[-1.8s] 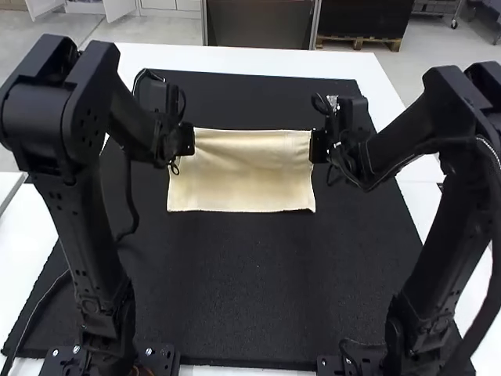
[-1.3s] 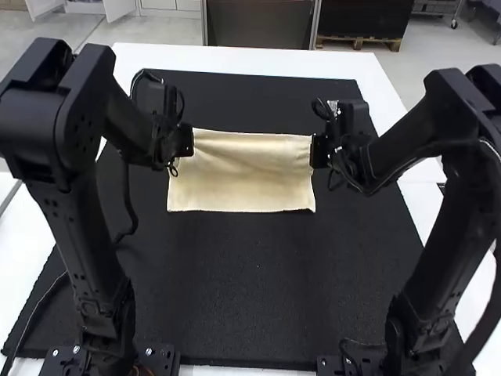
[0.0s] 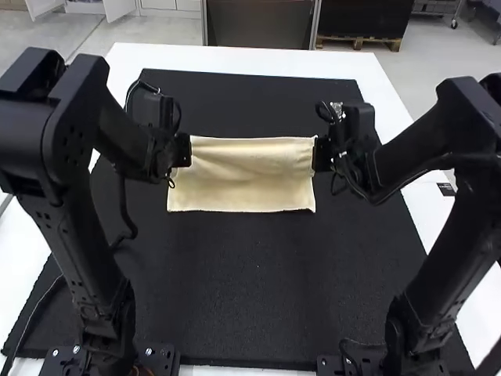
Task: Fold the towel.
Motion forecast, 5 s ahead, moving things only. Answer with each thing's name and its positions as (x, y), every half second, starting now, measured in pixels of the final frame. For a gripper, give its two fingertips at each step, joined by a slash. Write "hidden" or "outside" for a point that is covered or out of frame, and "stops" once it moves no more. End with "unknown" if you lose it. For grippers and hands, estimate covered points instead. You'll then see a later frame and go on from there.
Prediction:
cream towel: (243, 174) (242, 178) (242, 182) (242, 185) (242, 186) (242, 188) (242, 189) stops
robot's left gripper: (179, 145)/(182, 144) (181, 154)/(183, 154) (181, 158)/(183, 158) (181, 161)/(183, 161) (181, 169)/(184, 169) (181, 169)/(184, 169) (181, 171)/(183, 171) (182, 175)/(184, 175) stops
robot's right gripper: (318, 138)/(318, 138) (316, 150)/(316, 150) (315, 160)/(315, 160) (314, 167)/(314, 167) (313, 168)/(313, 168) (313, 168)/(313, 168) (312, 170)/(312, 170) (311, 175)/(311, 175) stops

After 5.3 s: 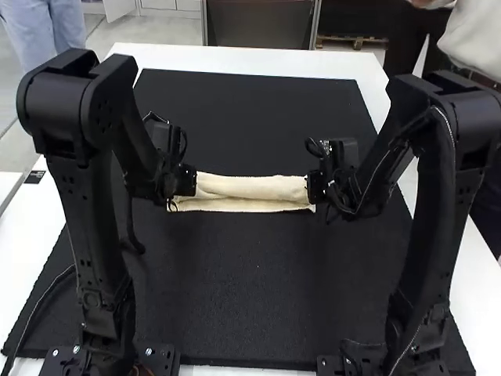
robot's left gripper: (170, 176)/(193, 176) (166, 176)/(195, 176) (168, 174)/(198, 174) (171, 165)/(200, 165) stops
robot's right gripper: (307, 175)/(321, 172) (303, 176)/(327, 170) (302, 175)/(327, 168) (304, 171)/(330, 163) (306, 165)/(333, 157) (308, 173)/(335, 166) (306, 163)/(334, 155) (301, 167)/(329, 158) (302, 189)/(329, 181) (299, 197)/(325, 189) (296, 192)/(322, 184)

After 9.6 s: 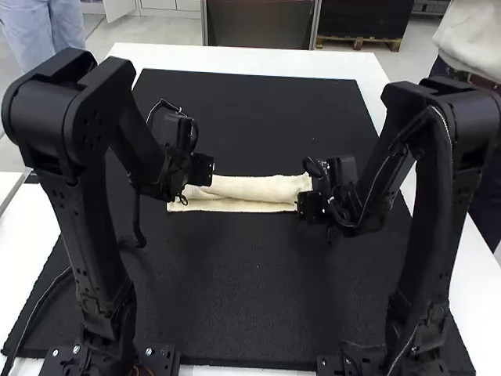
cream towel: (242, 193) (242, 193) (242, 192) (242, 192) (242, 191) (237, 190) (235, 189) (236, 190) (236, 190) (234, 188) (231, 186)
robot's left gripper: (180, 159)/(210, 161) (180, 159)/(210, 161) (180, 159)/(210, 161) (180, 159)/(210, 161) (180, 159)/(210, 161) (177, 160)/(206, 161) (177, 160)/(206, 161) (191, 158)/(219, 163) (206, 181)/(233, 188) (213, 185)/(239, 194) (215, 189)/(241, 199)
robot's right gripper: (298, 200)/(323, 194) (304, 198)/(317, 195) (308, 196)/(312, 195) (308, 191)/(310, 190) (305, 184)/(306, 184) (291, 175)/(292, 175) (280, 173)/(281, 173) (288, 178)/(289, 177) (288, 177)/(289, 176) (285, 167)/(286, 166) (278, 159)/(278, 159)

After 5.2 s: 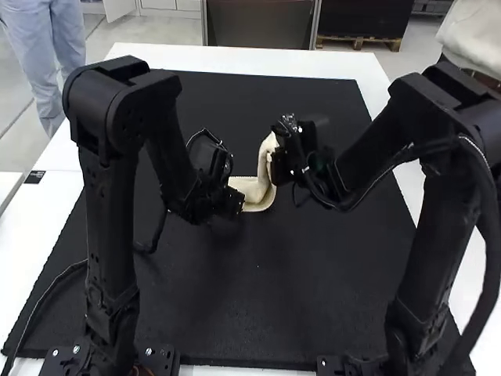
cream towel: (230, 185) (224, 184) (221, 183) (218, 183) (217, 183) (215, 183) (210, 183) (204, 183) (202, 183) (200, 181) (200, 186)
robot's left gripper: (215, 189)/(241, 199) (215, 189)/(241, 198) (210, 187)/(237, 196) (177, 165)/(205, 168) (178, 163)/(207, 167) (173, 162)/(202, 166) (158, 166)/(187, 168) (139, 159)/(169, 160) (126, 152)/(157, 153) stops
robot's right gripper: (270, 150)/(270, 150) (252, 156)/(252, 156) (241, 153)/(241, 153) (232, 147)/(233, 146) (232, 149)/(232, 148) (226, 155)/(226, 154) (213, 147)/(214, 146) (196, 157)/(196, 156) (192, 162)/(193, 162) (186, 150)/(187, 150) (188, 171)/(189, 171)

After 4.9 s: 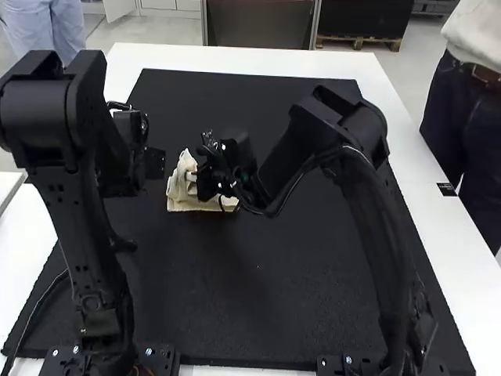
robot's left gripper: (128, 151)/(159, 153) (129, 152)/(160, 154) (129, 151)/(160, 153) (129, 151)/(160, 154) (130, 152)/(161, 154) (138, 142)/(168, 146) (141, 136)/(171, 140) (153, 128)/(183, 133) (161, 119)/(191, 123) (160, 109)/(191, 112) (152, 94)/(185, 95)
robot's right gripper: (188, 169)/(189, 168) (182, 163)/(188, 159) (180, 172)/(191, 164) (179, 174)/(192, 165) (177, 173)/(199, 158) (196, 134)/(218, 123) (210, 135)/(232, 124) (236, 130)/(258, 121) (274, 94)/(298, 89) (294, 88)/(319, 83) (304, 85)/(332, 80)

